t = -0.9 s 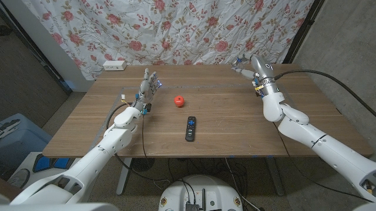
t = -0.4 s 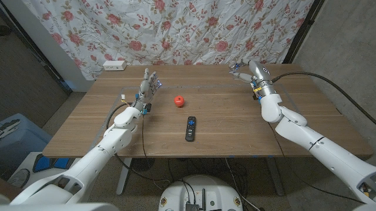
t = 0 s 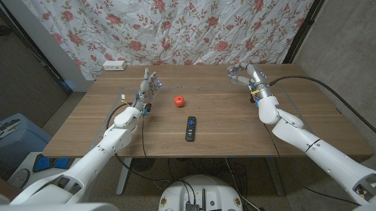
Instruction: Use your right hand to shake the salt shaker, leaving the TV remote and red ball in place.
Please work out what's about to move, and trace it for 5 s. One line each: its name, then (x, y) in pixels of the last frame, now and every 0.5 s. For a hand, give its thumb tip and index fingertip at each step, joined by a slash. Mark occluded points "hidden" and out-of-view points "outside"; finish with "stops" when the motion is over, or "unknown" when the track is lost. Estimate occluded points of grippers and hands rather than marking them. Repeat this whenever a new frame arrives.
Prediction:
clear glass salt shaker: (233, 77) (230, 81) (228, 86) (226, 90) (224, 94) (222, 98) (220, 101) stops
right robot hand: (229, 77)/(230, 70) (227, 81)/(227, 74) (225, 85)/(225, 79) (223, 90)/(223, 84) (221, 94)/(221, 88) (219, 98)/(219, 91) (218, 100)/(217, 94) (218, 101)/(217, 95) stops

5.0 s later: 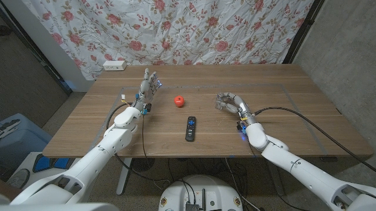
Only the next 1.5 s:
right robot hand: (219, 103)/(219, 97) (217, 104)/(219, 96) (218, 99)/(224, 90) (219, 97)/(226, 86)

